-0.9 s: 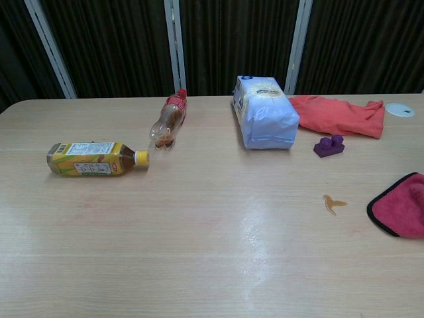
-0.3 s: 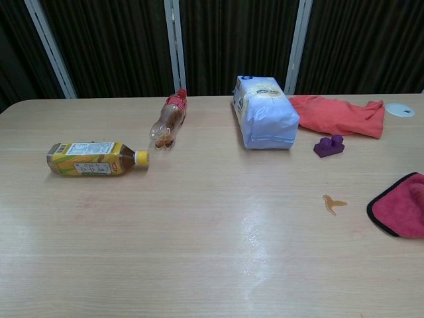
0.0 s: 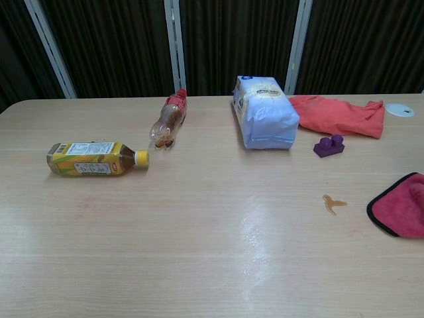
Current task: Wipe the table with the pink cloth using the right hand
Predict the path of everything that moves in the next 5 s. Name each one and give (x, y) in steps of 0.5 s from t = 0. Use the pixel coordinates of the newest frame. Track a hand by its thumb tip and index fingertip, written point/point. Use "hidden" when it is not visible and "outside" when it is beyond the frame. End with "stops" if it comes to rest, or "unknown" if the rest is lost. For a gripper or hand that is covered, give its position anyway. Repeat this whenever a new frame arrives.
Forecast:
pink cloth with black trim: (408, 206) (408, 206) (408, 206) (406, 207) (363, 200) (322, 215) (341, 212) (381, 198) (396, 193) (361, 201) (335, 209)
right robot hand: outside outside outside outside (386, 187)/(379, 170) (330, 205)/(323, 186) (368, 203)/(361, 187) outside outside (344, 209)/(339, 190) (322, 212)/(320, 192)

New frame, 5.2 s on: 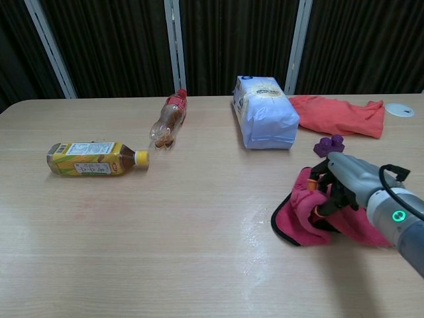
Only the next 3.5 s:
pink cloth with black trim: (325, 213) (358, 204) (397, 164) (395, 138) (399, 180) (405, 206) (407, 214) (407, 214)
right robot hand: (312, 213)/(312, 192) (385, 198)/(380, 181) outside (417, 78)/(421, 69) (398, 80)/(423, 72) (408, 116)/(423, 109) outside (417, 117)/(423, 113)

